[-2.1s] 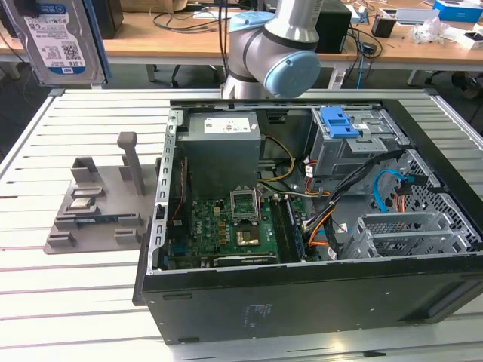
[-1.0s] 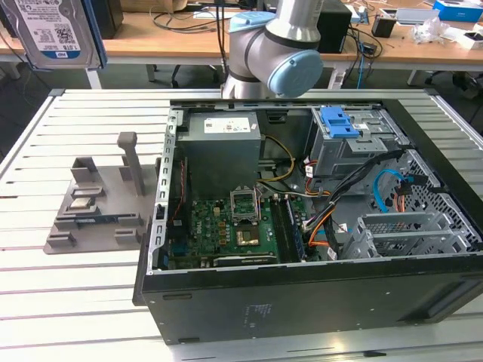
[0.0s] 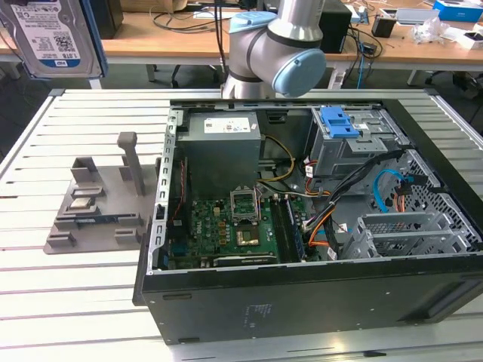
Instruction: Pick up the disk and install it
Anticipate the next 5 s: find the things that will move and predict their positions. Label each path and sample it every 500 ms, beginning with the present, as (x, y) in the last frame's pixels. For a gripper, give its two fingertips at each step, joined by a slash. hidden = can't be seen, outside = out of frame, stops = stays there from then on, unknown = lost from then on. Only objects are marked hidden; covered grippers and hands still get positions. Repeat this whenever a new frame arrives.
hard disk in blue caddy: (50, 23) (69, 24) (81, 25) (99, 25) (116, 25) (137, 26) (157, 26) (178, 26) (199, 26) (218, 27) (236, 27)
gripper: outside/(25, 3) outside/(46, 4) outside/(62, 5) outside/(81, 5) outside/(102, 6) outside/(123, 6) outside/(147, 7) outside/(169, 8) (190, 0)/(189, 8) (209, 1)/(209, 9) (229, 2)/(230, 10)

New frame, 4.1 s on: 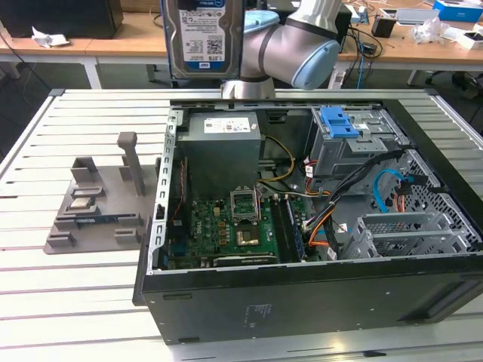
hard disk in blue caddy: (203, 26) (221, 27) (239, 27) (257, 28) (273, 28) (290, 29) (307, 29) (322, 30) (336, 32) (340, 35) (345, 37)
gripper: (194, 0)/(194, 9) (212, 1)/(213, 9) (233, 2)/(234, 10) (250, 2)/(252, 10) (265, 3)/(268, 11) (281, 4)/(285, 12) (300, 4)/(304, 12) (316, 5)/(321, 13) (330, 8)/(335, 16) (336, 12)/(341, 20) (340, 16)/(346, 24)

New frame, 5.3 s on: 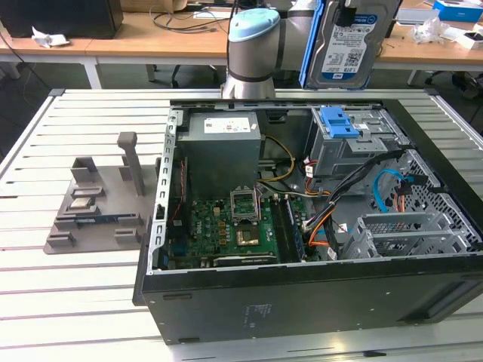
hard disk in blue caddy: (348, 39) (352, 44) (356, 49) (361, 53) (364, 58) (367, 62) (370, 67) (373, 71) (377, 75) (380, 80) (383, 84)
gripper: (342, 17)/(348, 26) (347, 23)/(353, 31) (348, 27)/(355, 36) (354, 34)/(360, 43) (357, 37)/(363, 47) (360, 41)/(367, 51) (363, 46)/(371, 56) (367, 50)/(374, 60) (369, 53)/(377, 64) (373, 58)/(381, 69) (375, 61)/(384, 72)

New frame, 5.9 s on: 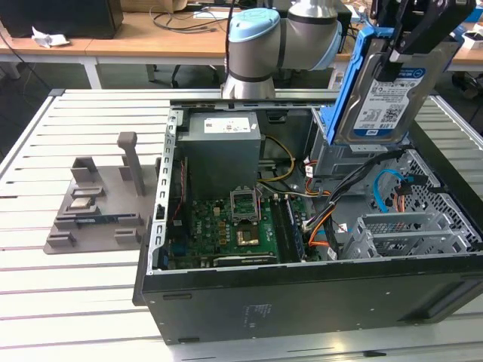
hard disk in blue caddy: (389, 90) (392, 95) (396, 100) (402, 109) (410, 120) (413, 122) (418, 123) (423, 124) (430, 134) (436, 143) (442, 151)
gripper: (381, 68)/(390, 80) (384, 72)/(394, 84) (388, 77)/(398, 90) (397, 88)/(407, 102) (403, 95)/(414, 110) (406, 99)/(419, 115) (411, 92)/(424, 107) (418, 99)/(431, 115) (424, 106)/(439, 124) (432, 115)/(447, 134) (438, 123)/(455, 143)

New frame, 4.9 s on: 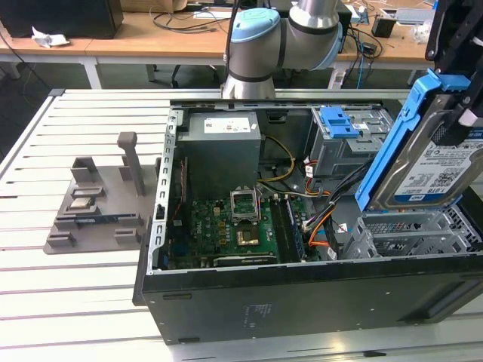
hard disk in blue caddy: (441, 149) (448, 157) (454, 165) (455, 169) (456, 172) (457, 175) (458, 177) (458, 179) (458, 181) (457, 183) (455, 185)
gripper: (437, 122)/(453, 141) (445, 131)/(462, 151) (450, 138)/(467, 158) (450, 142)/(467, 162) (450, 146)/(467, 166) (451, 149)/(467, 169) (451, 151)/(467, 171) (451, 154)/(466, 174) (451, 156)/(466, 175) (450, 158)/(465, 178) (448, 161)/(463, 181)

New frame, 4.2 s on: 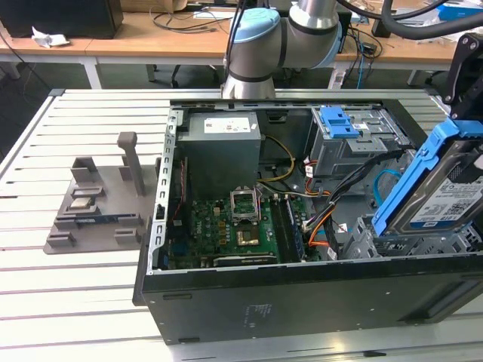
hard disk in blue caddy: (457, 182) (456, 184) (455, 186) (452, 183) (448, 179) (447, 179) (446, 179) (443, 178) (438, 184) (433, 191) (427, 198)
gripper: (450, 157)/(466, 176) (449, 159)/(464, 179) (448, 163)/(463, 183) (440, 155)/(454, 173) (440, 155)/(454, 173) (440, 155)/(454, 173) (438, 154)/(452, 173) (433, 156)/(447, 173) (429, 163)/(441, 181) (424, 170)/(436, 188) (420, 176)/(431, 194)

